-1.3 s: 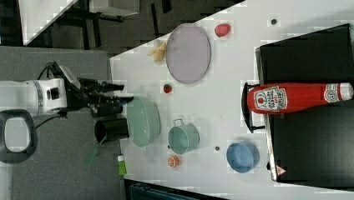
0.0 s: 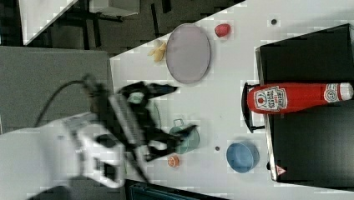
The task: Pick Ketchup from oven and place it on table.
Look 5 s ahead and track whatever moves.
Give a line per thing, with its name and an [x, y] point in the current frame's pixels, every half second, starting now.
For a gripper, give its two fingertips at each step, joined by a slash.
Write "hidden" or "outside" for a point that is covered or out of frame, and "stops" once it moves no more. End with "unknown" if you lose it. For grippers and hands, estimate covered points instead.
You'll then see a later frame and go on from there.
red plush ketchup bottle: [296, 97] [296, 97] [296, 97] [299, 90] [302, 81] [268, 76] [200, 74] [177, 82] [159, 91] [186, 96] [212, 102]
black two-finger robot gripper: [178, 88]/[197, 126] [216, 84]/[230, 121] [255, 80]/[263, 116] [268, 82]/[275, 111] [269, 80]/[277, 106] [237, 79]/[249, 106] [177, 81]/[194, 108] [162, 88]/[177, 110] [152, 96]/[164, 113] [176, 100]/[186, 117] [199, 104]/[208, 121]

